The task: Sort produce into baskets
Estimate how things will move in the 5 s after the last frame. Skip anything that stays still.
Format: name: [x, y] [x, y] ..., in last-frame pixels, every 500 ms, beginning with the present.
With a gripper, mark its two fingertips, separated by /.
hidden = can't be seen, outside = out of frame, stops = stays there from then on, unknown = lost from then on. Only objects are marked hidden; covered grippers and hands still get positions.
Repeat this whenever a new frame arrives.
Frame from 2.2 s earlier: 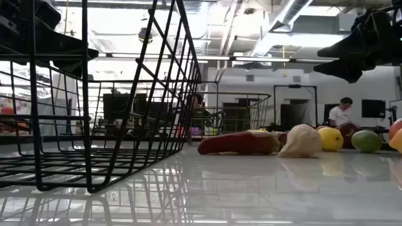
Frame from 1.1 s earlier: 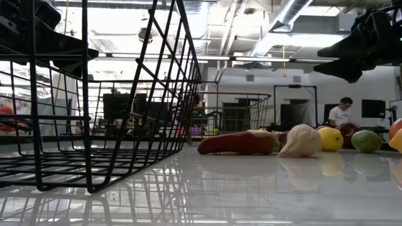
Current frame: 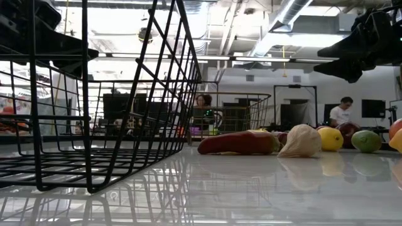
robot's left gripper: [97, 55]/[88, 48] [104, 52]/[100, 45] [103, 35]/[97, 25] [94, 4]/outside [89, 1]/outside [106, 37]/[103, 27] [125, 25]/[124, 15] [166, 21]/[167, 12] [211, 26]/[214, 18] [252, 44]/[256, 37] [275, 62]/[279, 55]
robot's right gripper: [317, 55]/[314, 70] [317, 55]/[314, 70] [317, 55]/[314, 70] [317, 54]/[314, 70] [317, 20]/[314, 43] [312, 25]/[314, 45] [278, 51]/[283, 67] [264, 61]/[269, 73] [272, 49]/[277, 61] [288, 41]/[293, 54] [301, 38]/[304, 51]

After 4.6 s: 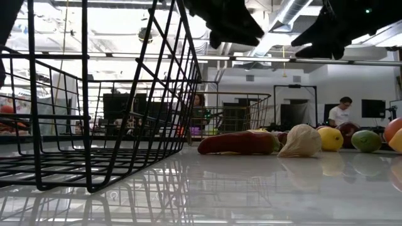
garlic bulb: [301, 141] [301, 141] [301, 141] [301, 141] [288, 141] [263, 141] [263, 141] [263, 141] [263, 141] [263, 141] [259, 142]
black wire basket: [97, 100] [97, 100] [97, 100] [97, 100] [97, 100] [97, 100] [97, 100] [92, 99] [89, 96] stops
robot's left gripper: [259, 43]/[263, 36] [277, 72]/[282, 66] [295, 100]/[301, 95] [306, 103]/[323, 98] [305, 138]/[326, 138] [294, 132]/[309, 131] [257, 126]/[262, 130] [265, 116]/[242, 130] [285, 125]/[243, 138] [291, 129]/[247, 141] [285, 138]/[253, 146]
robot's right gripper: [291, 45]/[296, 56] [302, 37]/[305, 50] [303, 36]/[306, 50] [303, 37]/[306, 50] [302, 39]/[305, 52] [302, 39]/[305, 52] [302, 41]/[305, 54] [302, 41]/[305, 54] [301, 41]/[305, 55] [299, 45]/[303, 57] [299, 44]/[303, 57]

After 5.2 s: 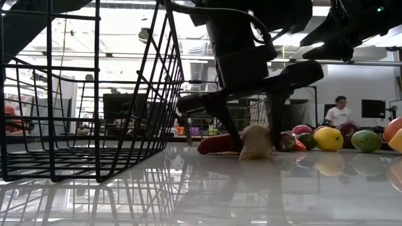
garlic bulb: [256, 142] [256, 97] [254, 67] [247, 96] [240, 125] [237, 136] [237, 136] hidden hidden hidden [237, 136]
long red pepper: [239, 143] [239, 143] [239, 143] [239, 143] [239, 143] [239, 143] [239, 143] [230, 142] [226, 137] [233, 116] [236, 66]
robot's left gripper: [274, 155]/[246, 161] [298, 120]/[274, 130] [254, 64]/[245, 70] [217, 83]/[219, 83] [224, 81]/[228, 75] [249, 95]/[252, 91] [243, 122]/[247, 122] [251, 138]/[257, 141] [253, 138]/[254, 144] [273, 112]/[274, 113] [257, 57]/[257, 60]

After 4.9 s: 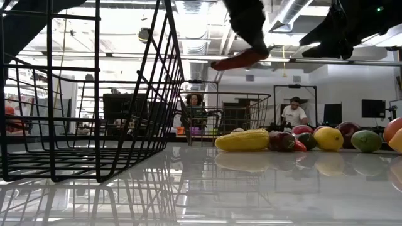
long red pepper: [242, 59] [215, 93] [227, 138] [225, 138] [225, 138] [225, 134] [215, 137] stops
gold wire basket: [225, 119] [225, 119] [225, 119] [225, 119] [225, 119] [226, 119] [218, 117] stops
robot's left gripper: [263, 51]/[264, 54] [232, 88]/[234, 89] [245, 87]/[246, 87] [265, 105]/[269, 109] [253, 116]/[263, 119] [249, 132]/[254, 141] [256, 116]/[259, 127] [253, 111]/[255, 123] [245, 88]/[248, 98] [228, 106]/[223, 114] [224, 103]/[218, 111]

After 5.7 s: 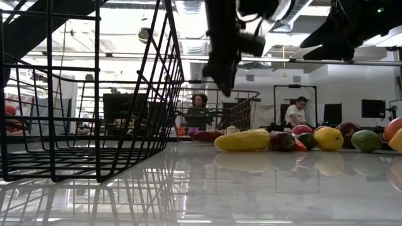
yellow corn cob: [242, 141] [242, 141] [242, 141] [241, 141] [241, 141] [237, 141] [236, 141] [236, 141] [241, 125] [235, 62] [215, 100]
robot's left gripper: [231, 86]/[228, 95] [253, 85]/[251, 88] [254, 120]/[259, 127] [244, 134]/[249, 141] [242, 136]/[247, 143] [249, 124]/[255, 131] [237, 130]/[242, 136] [234, 149]/[239, 153] [241, 133]/[243, 135] [233, 63]/[236, 68] [210, 95]/[214, 100]
robot's right gripper: [299, 46]/[304, 58] [299, 47]/[304, 59] [299, 47]/[303, 59] [299, 47]/[303, 59] [299, 47]/[303, 59] [299, 47]/[303, 59] [299, 47]/[303, 59] [299, 48]/[304, 60] [299, 48]/[304, 60] [299, 48]/[304, 60] [293, 62]/[299, 71]

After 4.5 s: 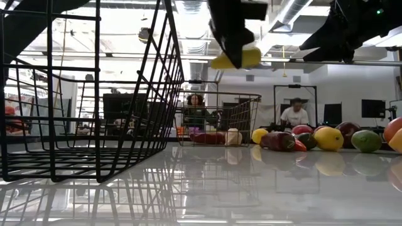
yellow corn cob: [236, 60] [216, 98] [203, 136] stops
dark green cucumber: [309, 141] [309, 141] [309, 141] [309, 141] [309, 141] [311, 141] [316, 138] [293, 126] [302, 132] [316, 141] [318, 141]
yellow lemon: [329, 139] [329, 139] [329, 139] [329, 139] [329, 139] [330, 139] [342, 139] [341, 139] [343, 140] stops
robot's left gripper: [235, 63]/[238, 68] [211, 94]/[215, 99] [213, 68]/[218, 72] [201, 50]/[205, 54] [178, 21]/[185, 16] [169, 28]/[175, 24] [168, 27]/[174, 23] [164, 40]/[169, 39] [164, 48]/[170, 48] [163, 51]/[168, 51] [163, 51]/[168, 51]
robot's right gripper: [299, 48]/[304, 60] [294, 61]/[299, 70] [294, 76]/[302, 83] [304, 115]/[304, 113] [306, 137]/[305, 130] [305, 140]/[305, 137] [303, 130]/[303, 130] [280, 95]/[280, 95] [262, 64]/[263, 63] [298, 101]/[298, 97] [309, 130]/[302, 122]

